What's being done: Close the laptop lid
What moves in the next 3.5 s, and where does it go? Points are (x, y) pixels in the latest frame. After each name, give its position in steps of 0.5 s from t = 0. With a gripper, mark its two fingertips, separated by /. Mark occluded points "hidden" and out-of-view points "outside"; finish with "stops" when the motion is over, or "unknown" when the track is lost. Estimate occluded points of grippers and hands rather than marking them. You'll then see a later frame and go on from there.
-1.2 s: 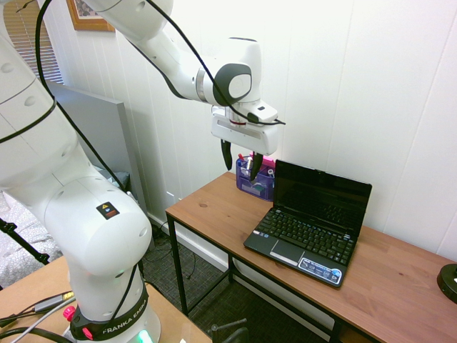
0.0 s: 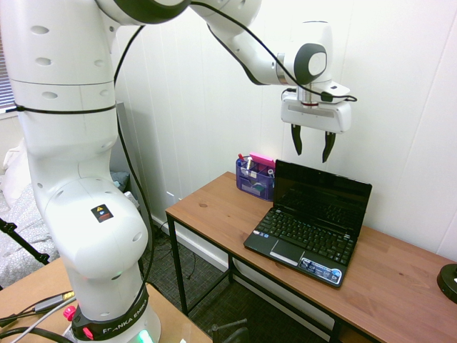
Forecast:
black laptop lid: (321, 197) (321, 197) (321, 197) (321, 197) (318, 201) (311, 216) (305, 232) (303, 241)
gripper: (326, 160)/(302, 153) (331, 171)/(312, 164) (327, 170)/(317, 166) (323, 172)/(320, 171) (318, 182)/(318, 182) (307, 208)/(307, 208) (298, 232)/(298, 232) (295, 254)/(295, 254)

